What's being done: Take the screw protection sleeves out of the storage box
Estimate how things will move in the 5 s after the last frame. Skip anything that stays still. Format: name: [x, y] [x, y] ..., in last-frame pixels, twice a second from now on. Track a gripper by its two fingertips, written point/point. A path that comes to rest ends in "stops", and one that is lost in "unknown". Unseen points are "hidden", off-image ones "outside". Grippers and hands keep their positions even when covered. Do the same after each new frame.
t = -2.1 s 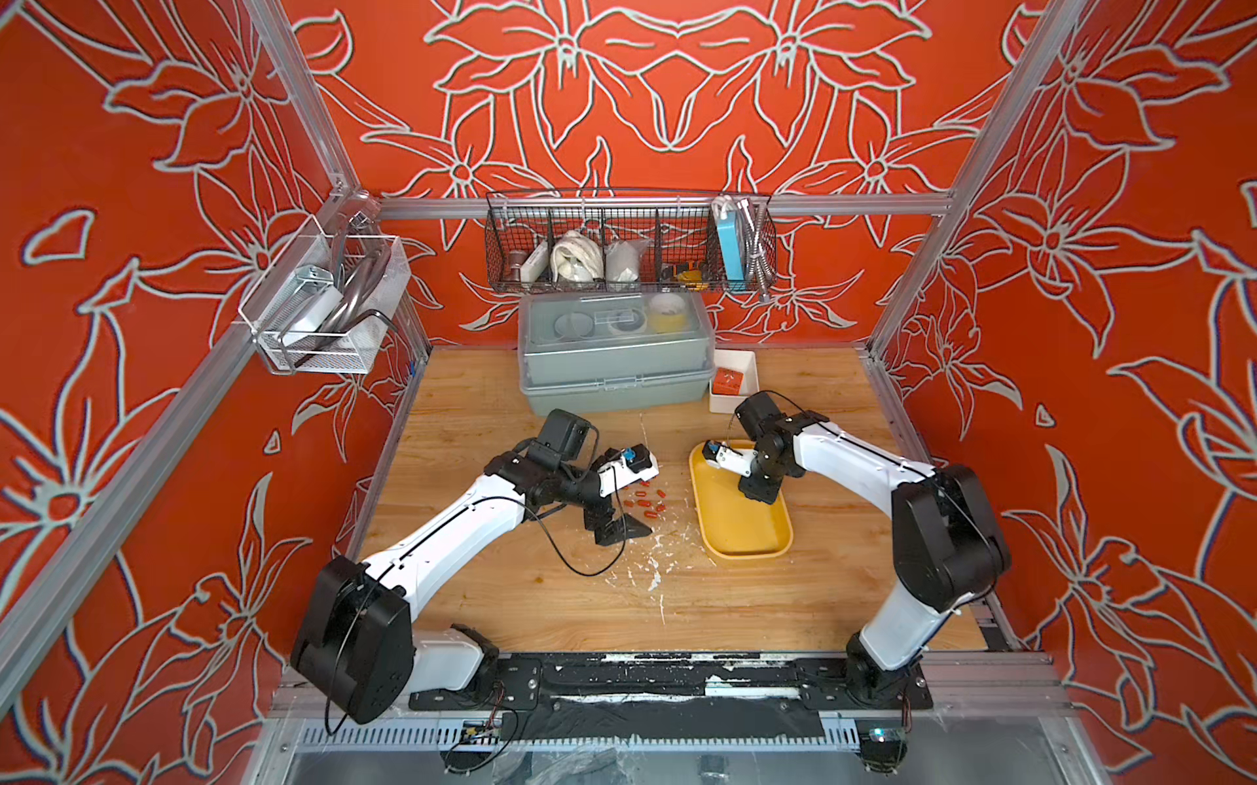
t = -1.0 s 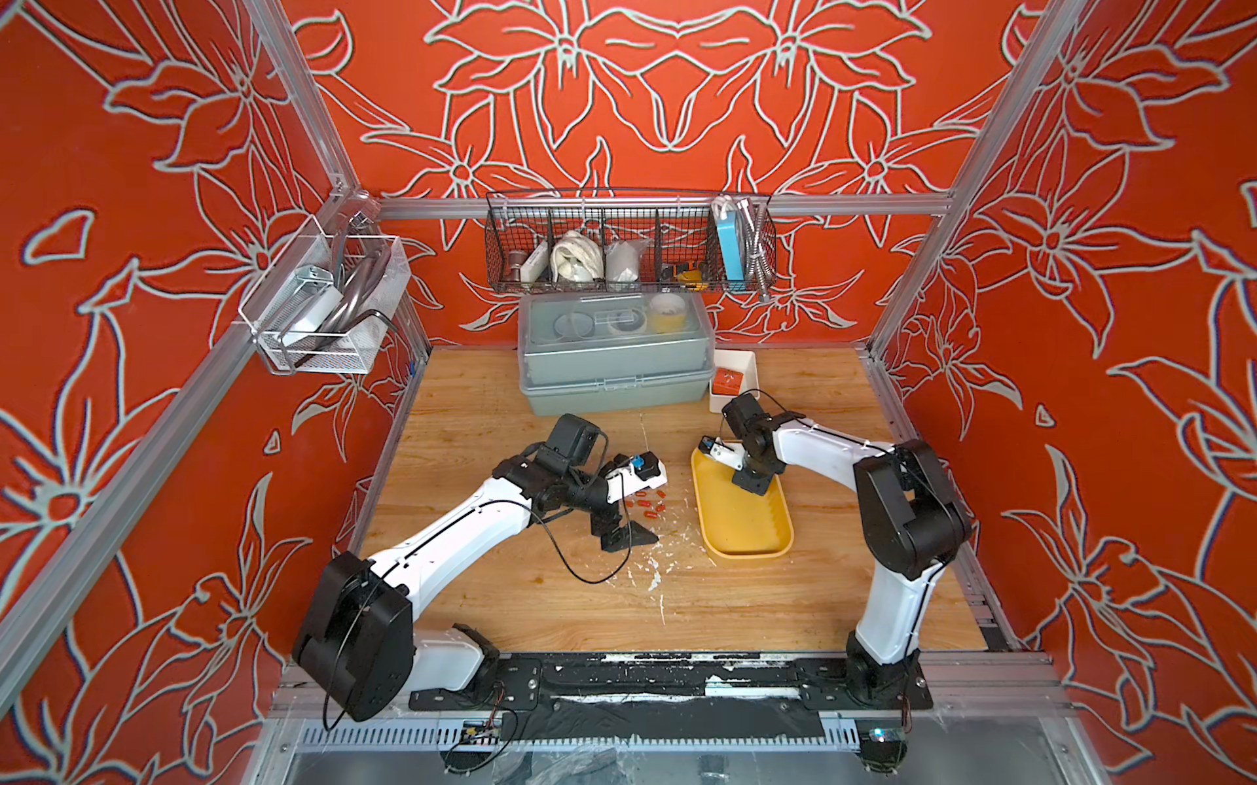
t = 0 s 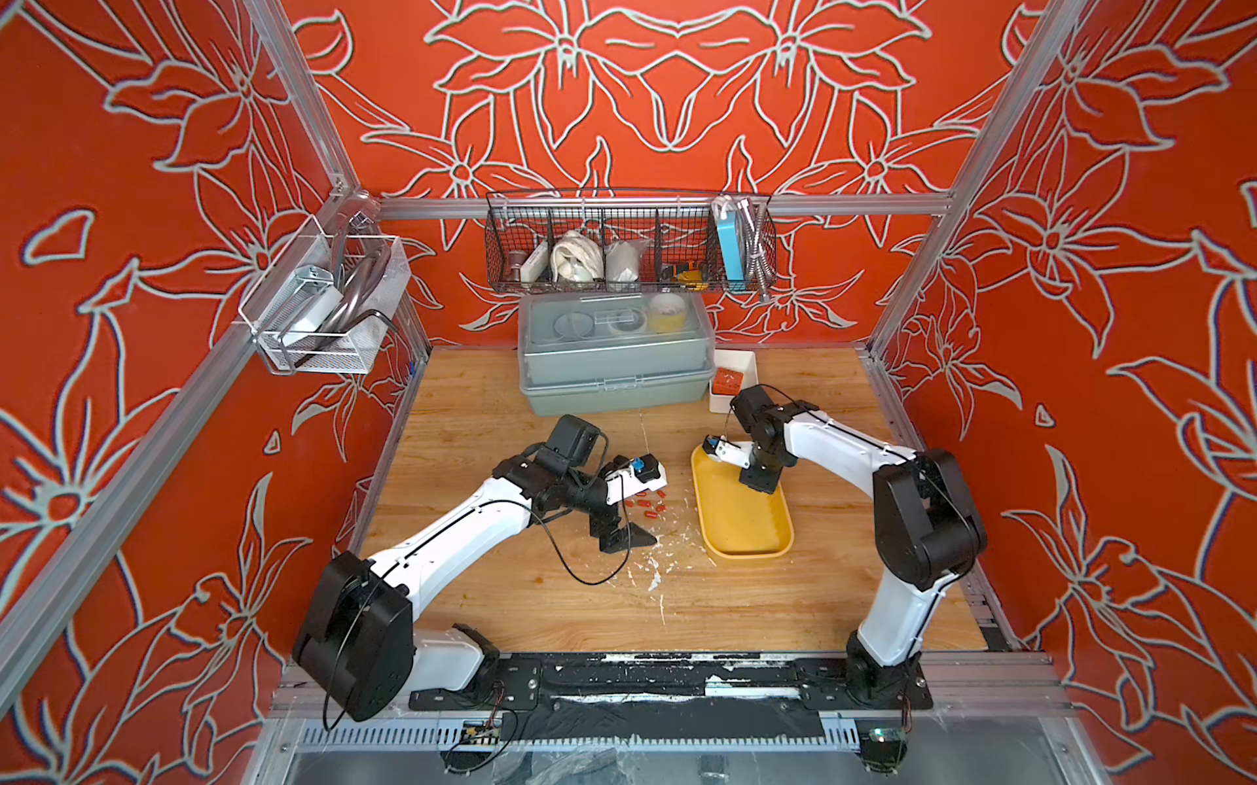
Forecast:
robot's left gripper: [648, 490]/[655, 541] [648, 491]/[654, 542] [648, 491]/[654, 542] [647, 492]/[654, 542] [645, 492]/[651, 543] [606, 452]/[622, 500] [612, 456]/[625, 505] stops
robot's right gripper: [756, 486]/[760, 473] [756, 492]/[761, 479] [754, 492]/[755, 490] [744, 492]/[745, 491] [739, 489]/[740, 488] [703, 485]/[703, 483] [748, 499]/[751, 479] [749, 507]/[749, 491] [747, 496]/[747, 494] [734, 493]/[734, 491] [719, 483]/[719, 481]

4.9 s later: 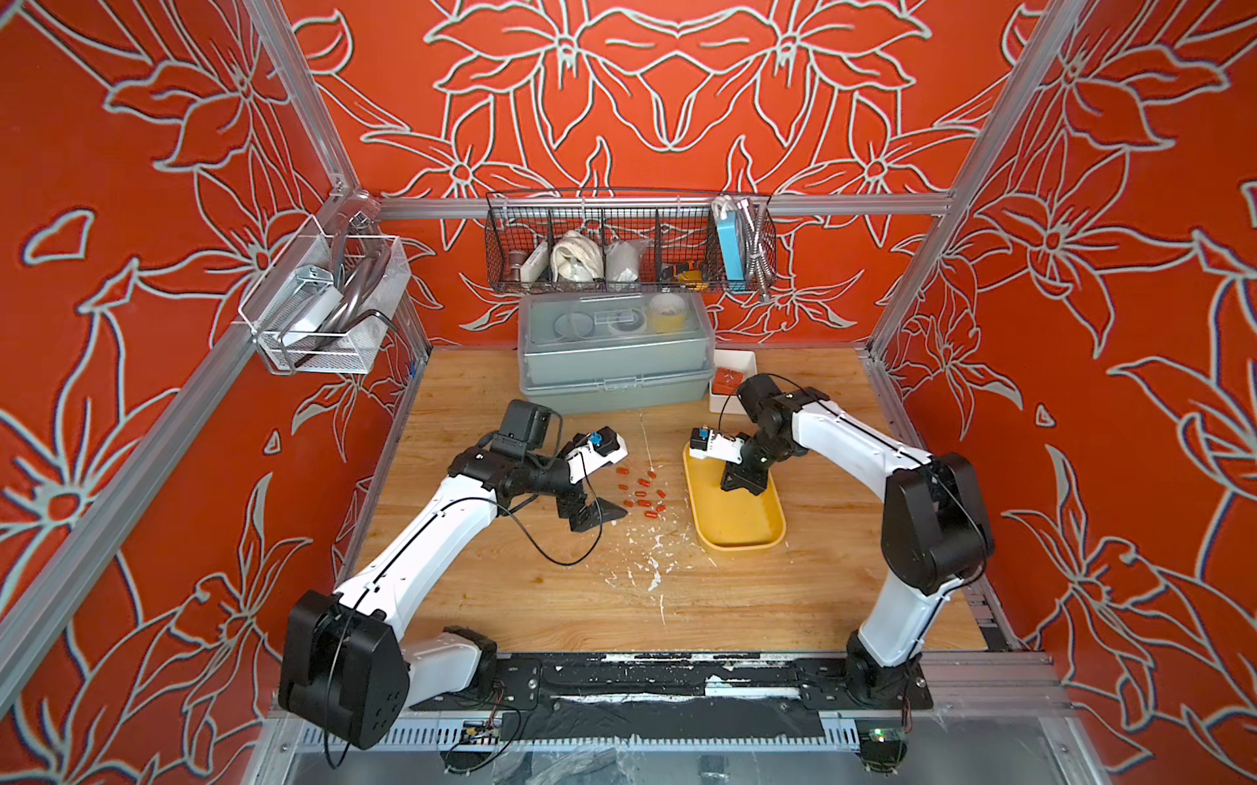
robot's left gripper: [612, 464]/[624, 512] [585, 432]/[605, 477] [575, 429]/[599, 474] [577, 432]/[599, 477] [606, 451]/[620, 499] [671, 492]/[677, 541] [672, 499]/[677, 550] stops
robot's right gripper: [724, 487]/[724, 486] [664, 470]/[665, 468] [637, 458]/[638, 457] [630, 455]/[636, 449] [674, 442]/[683, 430] [746, 495]/[758, 479] [770, 514]/[781, 496] [762, 493]/[772, 483] stops

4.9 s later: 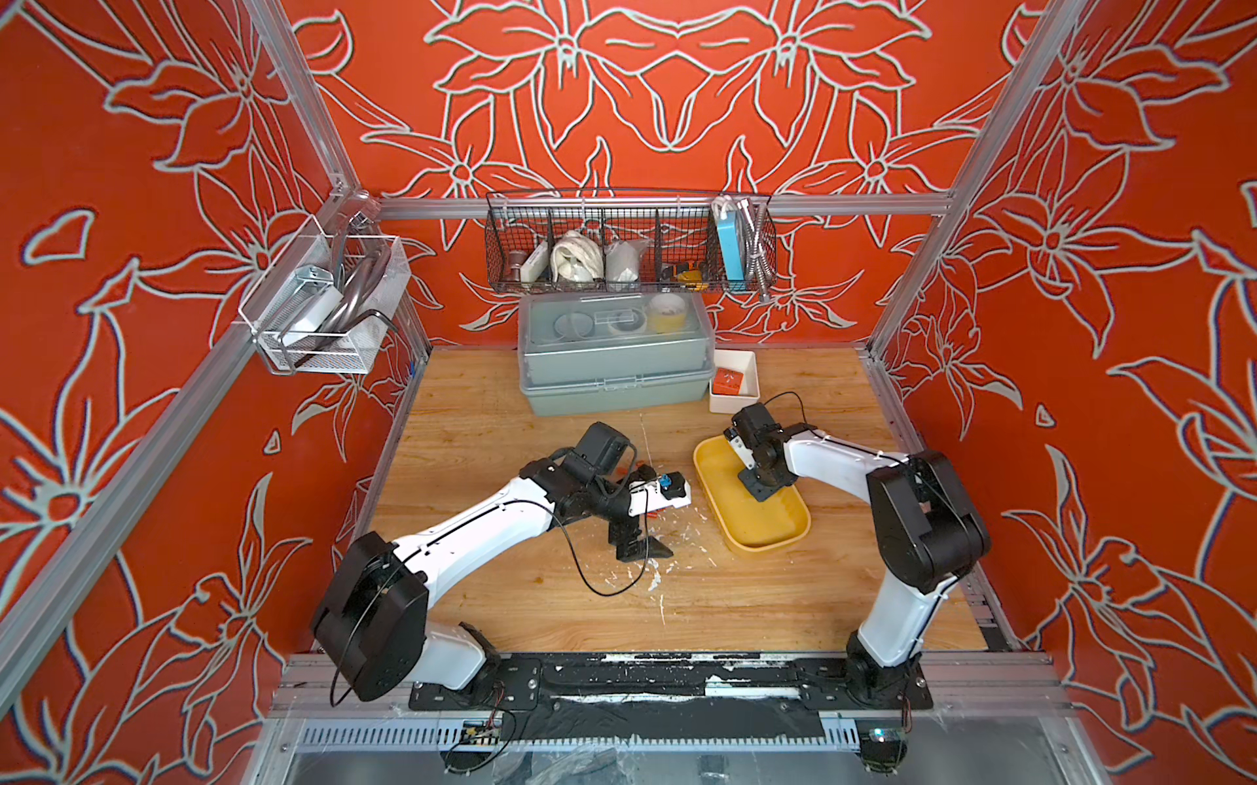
robot's left gripper: [669, 500]/[671, 554] [668, 499]/[669, 553] [648, 478]/[655, 530] [595, 409]/[622, 451] [582, 405]/[614, 443] [580, 407]/[612, 447] [572, 415]/[604, 457] [546, 425]/[584, 462] [487, 443]/[537, 453] [493, 468]/[539, 473] [504, 464]/[548, 469]
robot's right gripper: [764, 484]/[768, 481] [751, 482]/[753, 481] [729, 479]/[730, 477] [658, 486]/[658, 485] [631, 519]/[632, 518] [626, 513]/[630, 506] [669, 461]/[678, 446] [771, 439]/[814, 407] [843, 441]/[900, 435] [822, 463]/[873, 465] [799, 462]/[848, 459]

